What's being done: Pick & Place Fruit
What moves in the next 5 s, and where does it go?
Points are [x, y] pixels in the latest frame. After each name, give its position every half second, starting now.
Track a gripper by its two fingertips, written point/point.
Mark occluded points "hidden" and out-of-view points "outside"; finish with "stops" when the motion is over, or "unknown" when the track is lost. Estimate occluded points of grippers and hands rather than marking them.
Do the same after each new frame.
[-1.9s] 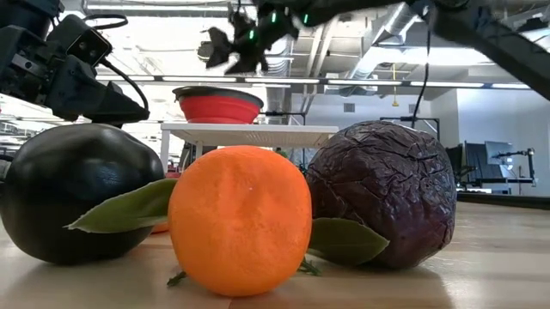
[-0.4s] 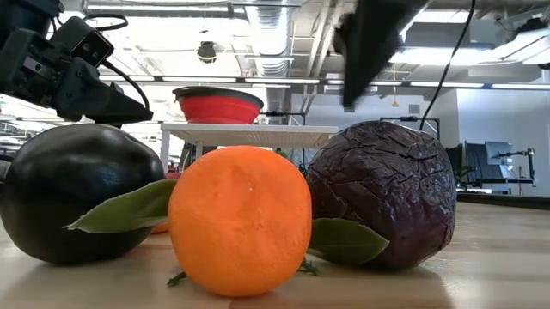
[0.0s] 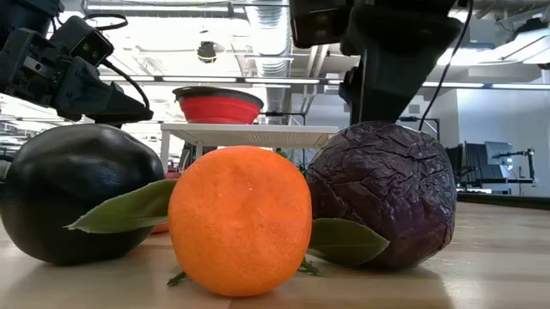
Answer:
dark avocado: hidden hidden hidden [284, 50] [238, 2] hidden hidden hidden hidden hidden hidden
robot's left gripper: [151, 116]/[143, 110] [151, 116]/[143, 111] [151, 115]/[143, 110] [152, 6]/outside outside outside outside outside outside outside outside
robot's right gripper: [365, 145]/[354, 161] [370, 188]/[355, 193] [369, 192]/[360, 187] [290, 14]/[286, 53] outside outside outside outside outside outside outside

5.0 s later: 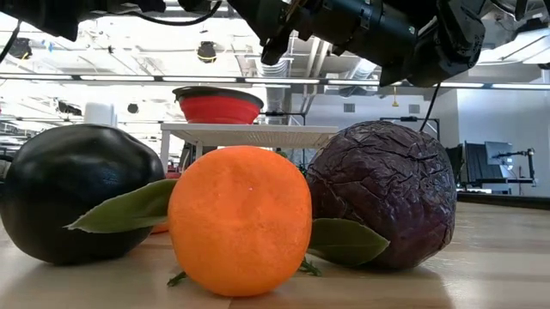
dark avocado: hidden hidden [209, 5] [203, 17] [223, 9] [224, 7] [214, 78] hidden hidden hidden hidden
robot's left gripper: outside outside outside [228, 15]/outside [237, 25]/[213, 5] outside [214, 81]/[224, 78] [211, 110]/[223, 111] [210, 110]/[223, 112] [211, 103]/[225, 104] [215, 50]/[224, 42]
robot's right gripper: outside outside outside/[204, 38] [214, 52]/[213, 96] [289, 97]/[303, 110] [302, 62]/[328, 71] [275, 80]/[304, 85] [274, 80]/[303, 85] [274, 79]/[303, 85] [274, 79]/[303, 85] [263, 82]/[289, 92]

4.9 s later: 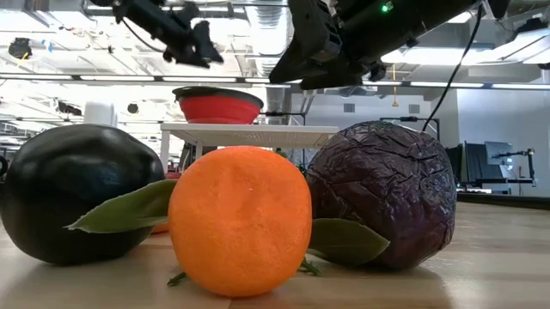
round brown fruit: hidden hidden hidden hidden hidden [240, 74] [240, 74] [237, 83] [217, 34] [208, 59] hidden
robot's left gripper: [212, 64]/[223, 60] [204, 30]/[188, 7] [174, 51]/[143, 26] [187, 42]/[160, 21] [216, 44]/[195, 9] [247, 76]/[253, 51] [251, 74]/[255, 56] [249, 82]/[253, 67] [230, 21]/[235, 10] [212, 54]/[225, 52] [208, 103]/[221, 104]
robot's right gripper: [271, 80]/[299, 87] [246, 100]/[257, 123] [224, 185]/[240, 191] [230, 131]/[244, 136] [233, 81]/[249, 70] [229, 79]/[245, 68] [228, 77]/[245, 67] [239, 114]/[262, 105] [267, 121]/[293, 113] [258, 109]/[285, 103] [254, 107]/[282, 101]

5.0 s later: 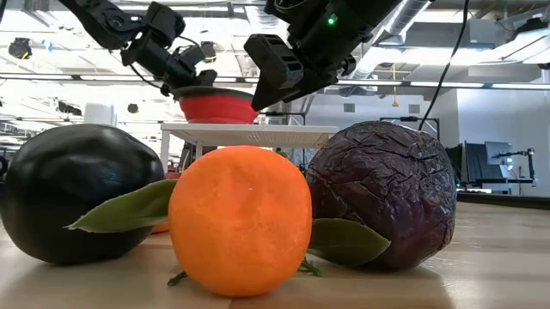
pale orange fruit: hidden hidden hidden hidden hidden hidden hidden hidden [198, 188] [200, 173] [215, 96]
robot's left gripper: [208, 103]/[221, 104] [209, 103]/[223, 103] [203, 62]/[219, 56] [203, 21]/outside [179, 104]/[150, 86] [186, 110]/[165, 94] [186, 120]/[170, 110] [189, 159]/[171, 166] [194, 179]/[175, 189] [193, 178]/[177, 185] [210, 77]/[202, 70]
robot's right gripper: [254, 107]/[282, 101] [254, 107]/[282, 101] [254, 107]/[282, 101] [239, 138]/[265, 140] [218, 162]/[238, 166] [218, 196]/[232, 200] [211, 194]/[223, 200] [208, 188]/[214, 191] [209, 189]/[215, 192] [227, 188]/[235, 194] [259, 163]/[270, 163]

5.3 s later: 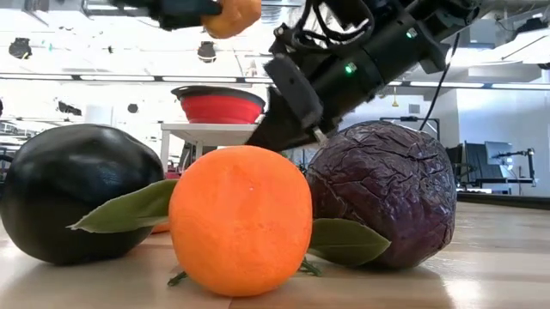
pale orange fruit: [230, 14] [235, 76] [237, 94] hidden hidden hidden hidden hidden hidden hidden hidden
small red fruit: [173, 192] [173, 192] [173, 192] [173, 192] [173, 192] [173, 192] [173, 192] [173, 192] [181, 112] [199, 82] [209, 64]
robot's left gripper: [220, 21]/[222, 13] [222, 73]/[232, 74] [226, 94]/[236, 94] [223, 90]/[236, 89] [218, 26]/[213, 4] [146, 103]/[90, 105] [180, 161]/[129, 178] [190, 193]/[141, 209] [199, 121]/[169, 116] [210, 34]/[211, 16] [212, 87]/[220, 76]
robot's right gripper: [243, 153]/[254, 155] [232, 136]/[242, 139] [232, 136]/[242, 138] [231, 136]/[242, 139] [231, 134]/[241, 137] [211, 84]/[220, 89] [211, 85]/[220, 91] [212, 88]/[221, 94] stops

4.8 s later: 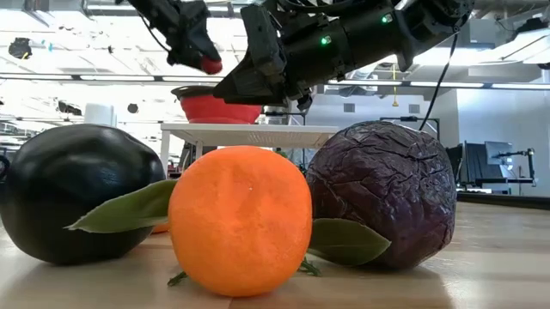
wrinkled purple fruit: [381, 195] [381, 195] [381, 195] [381, 195] [381, 195] [401, 195] [437, 193] [266, 51] [251, 50] [245, 28] [237, 25]
robot's left gripper: [213, 72]/[219, 62] [206, 97]/[215, 86] [205, 87]/[214, 75] [205, 12]/outside [190, 3]/outside [196, 49]/[164, 18] [199, 49]/[171, 20] [216, 11]/outside [235, 35]/outside [222, 31]/outside [238, 32]/outside
robot's right gripper: [214, 94]/[223, 99] [213, 91]/[222, 96] [213, 92]/[222, 98] [201, 66]/[211, 73] [295, 55]/[295, 85] [355, 171]/[363, 212] [413, 221]/[403, 220] [247, 70]/[258, 58] [226, 59]/[239, 46] [223, 36]/[238, 25] [208, 24]/[224, 15]

